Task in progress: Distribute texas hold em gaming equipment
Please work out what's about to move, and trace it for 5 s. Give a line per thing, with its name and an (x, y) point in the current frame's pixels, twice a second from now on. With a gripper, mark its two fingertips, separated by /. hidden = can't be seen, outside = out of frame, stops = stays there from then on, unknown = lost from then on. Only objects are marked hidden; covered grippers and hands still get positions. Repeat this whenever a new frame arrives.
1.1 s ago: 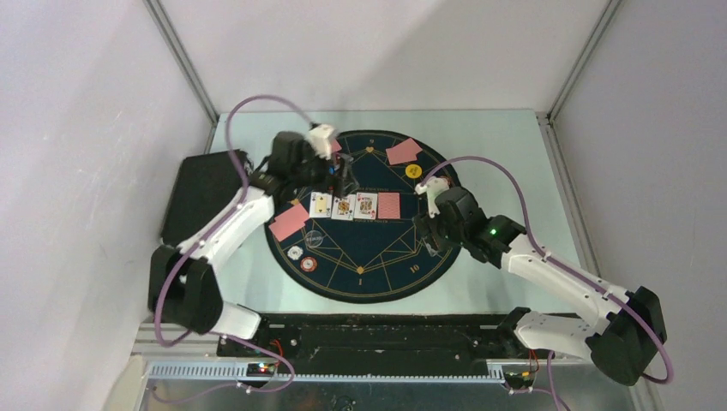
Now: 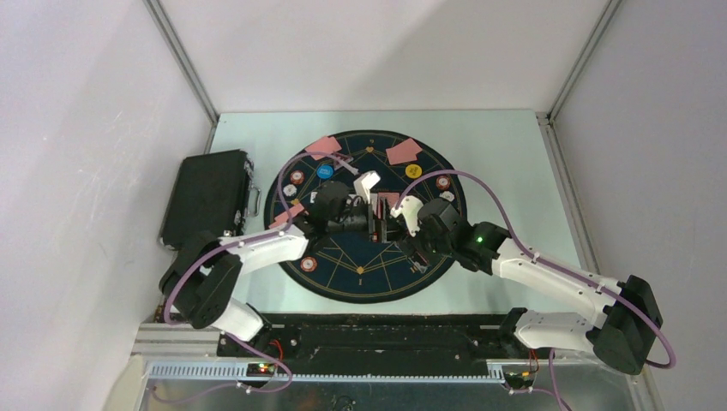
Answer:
red-backed playing card: (408, 242) (407, 242) (408, 242) (404, 239) (400, 236) (387, 227) (389, 216) (400, 219) (405, 216) (407, 208) (411, 205)
deck of red-backed cards: (411, 246) (410, 246) (411, 246) (411, 246) (410, 246) (418, 240) (431, 231) (441, 227) stops
robot's left gripper: (395, 233)/(411, 236) (400, 241)/(417, 244) (397, 236)/(413, 239) (394, 233)/(406, 235) (398, 232)/(398, 232) (379, 223)/(379, 223) (374, 214)/(374, 214) (399, 209)/(399, 209) (406, 211)/(406, 211) (405, 200)/(405, 200) (411, 196)/(411, 196)
robot's right gripper: (409, 258)/(423, 240) (408, 259)/(423, 240) (409, 258)/(423, 239) (408, 257)/(423, 239) (409, 257)/(423, 239) (414, 251)/(431, 234) (431, 237)/(451, 225) (440, 231)/(461, 222) stops

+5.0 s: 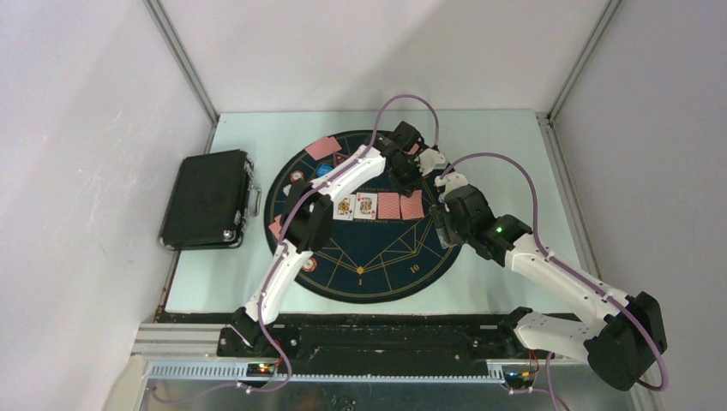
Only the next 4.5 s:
deck of red-backed cards: (443, 227) (443, 227) (443, 227) (443, 227) (443, 228) (443, 228) (417, 239) (374, 238) (360, 243) (360, 245)
robot's left gripper: (410, 197)/(410, 197) (409, 197)/(409, 197) (408, 198)/(409, 200) (407, 190)/(409, 197) (408, 184)/(413, 200) (410, 161)/(422, 187) (279, 155)/(310, 150) (214, 228)/(238, 202) (205, 241)/(228, 214) (203, 244)/(226, 216)
robot's right gripper: (443, 232)/(465, 224) (443, 232)/(465, 224) (443, 232)/(465, 224) (443, 232)/(465, 224) (443, 232)/(465, 224) (443, 232)/(465, 223) (418, 246)/(435, 230) (373, 245)/(380, 224) (361, 251)/(364, 231) (363, 254)/(366, 234)

